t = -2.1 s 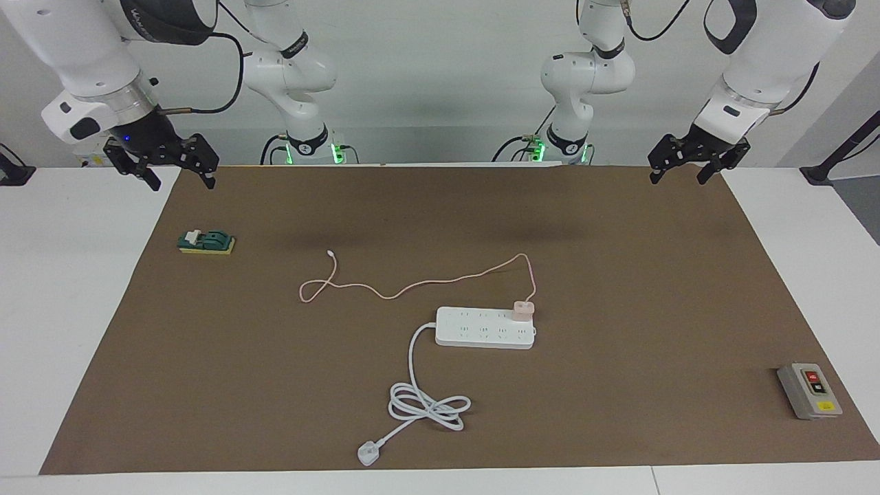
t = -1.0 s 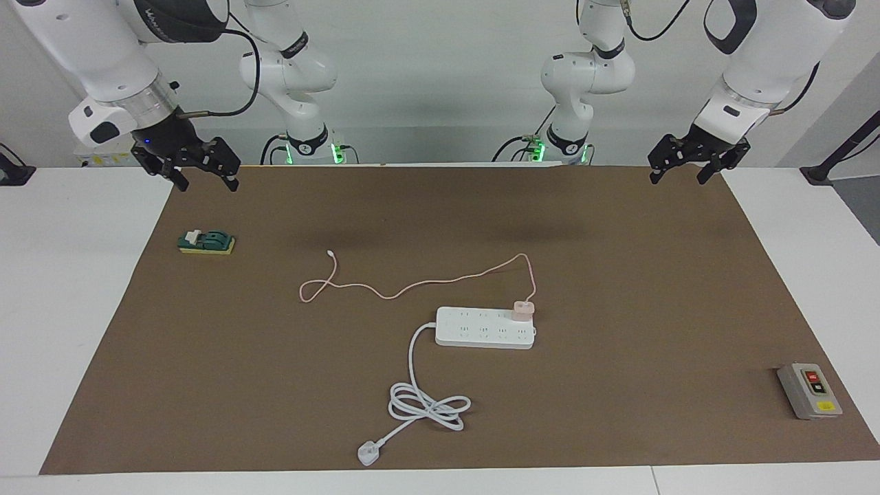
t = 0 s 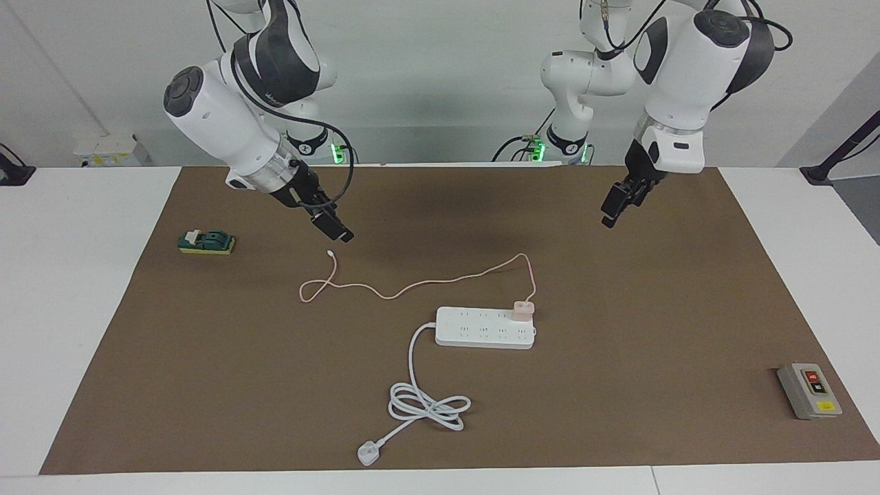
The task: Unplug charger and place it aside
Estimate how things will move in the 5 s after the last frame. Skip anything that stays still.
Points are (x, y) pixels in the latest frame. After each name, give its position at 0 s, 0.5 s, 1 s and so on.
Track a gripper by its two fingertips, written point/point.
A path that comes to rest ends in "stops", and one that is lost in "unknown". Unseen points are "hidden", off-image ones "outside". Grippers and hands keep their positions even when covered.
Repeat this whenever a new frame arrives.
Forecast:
robot's left gripper: (611, 224)/(636, 204) (581, 292)/(581, 256) (547, 329)/(542, 290) (544, 334)/(538, 296) (556, 337)/(549, 299) (549, 333)/(543, 296) (534, 327)/(529, 291) (533, 329)/(528, 295) (532, 330)/(527, 296) (525, 327)/(521, 296) (525, 325)/(522, 300)
robot's right gripper: (333, 210)/(349, 237) (353, 232)/(355, 264) (398, 253)/(399, 287) (423, 275)/(427, 310) (441, 291)/(447, 324) (450, 302)/(456, 335) (455, 305)/(460, 338) stops

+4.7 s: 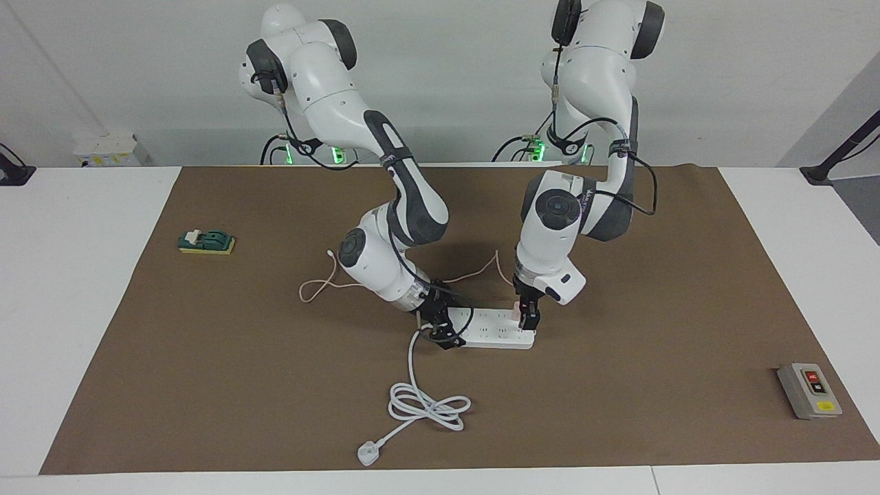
pink charger with cable: (524, 311) (524, 311) (524, 311) (524, 310) (538, 294) (556, 277) (590, 284) (653, 278) (668, 276) (672, 274) (666, 266)
robot's left gripper: (525, 327)/(521, 296) (525, 323)/(522, 303) (524, 320)/(522, 308) (524, 320)/(522, 309) (536, 305)/(535, 293) (560, 285)/(559, 272) (591, 291)/(596, 280) (650, 278)/(662, 274) (675, 269)/(689, 270) (664, 272)/(677, 273) (659, 267)/(671, 267)
robot's right gripper: (458, 311)/(462, 342) (458, 311)/(462, 342) (458, 311)/(462, 342) (458, 311)/(462, 342) (458, 311)/(462, 342) (458, 311)/(462, 342) (457, 311)/(463, 343) (440, 309)/(450, 339) (372, 328)/(384, 358) (310, 278)/(338, 299) (243, 236)/(286, 245)

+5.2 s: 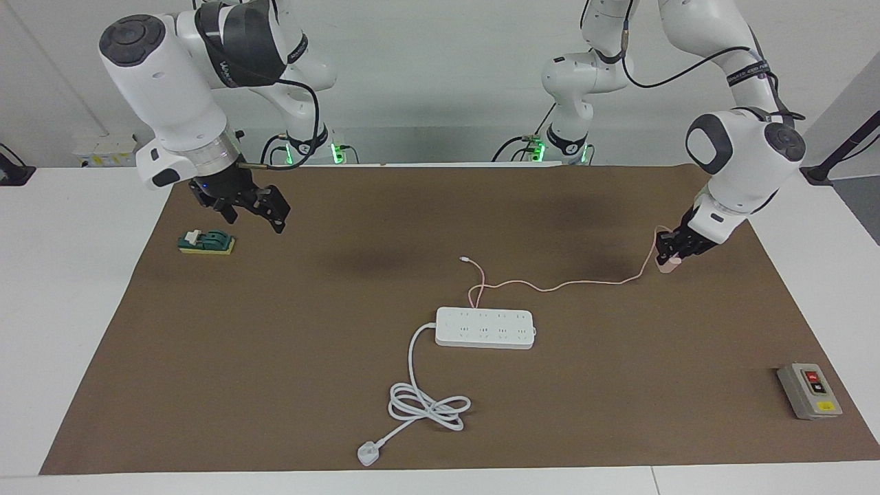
pink charger with cable: (670, 263) (645, 241) (639, 244) (638, 251) (639, 253) (649, 253) stops
robot's left gripper: (662, 262)/(674, 261) (639, 239)/(649, 240) (634, 246)/(644, 248) (633, 250)/(643, 252) (630, 250)/(650, 252) (638, 244)/(668, 249) (669, 236)/(703, 239) (687, 225)/(723, 221) (694, 193)/(732, 189) (691, 188)/(732, 184) (681, 189)/(722, 186)
robot's right gripper: (236, 220)/(280, 229) (233, 219)/(278, 227) (214, 206)/(260, 212) (153, 210)/(201, 211) (154, 208)/(203, 209) (154, 207)/(202, 209) (158, 205)/(209, 207) (171, 205)/(223, 205) (155, 203)/(205, 205) stops

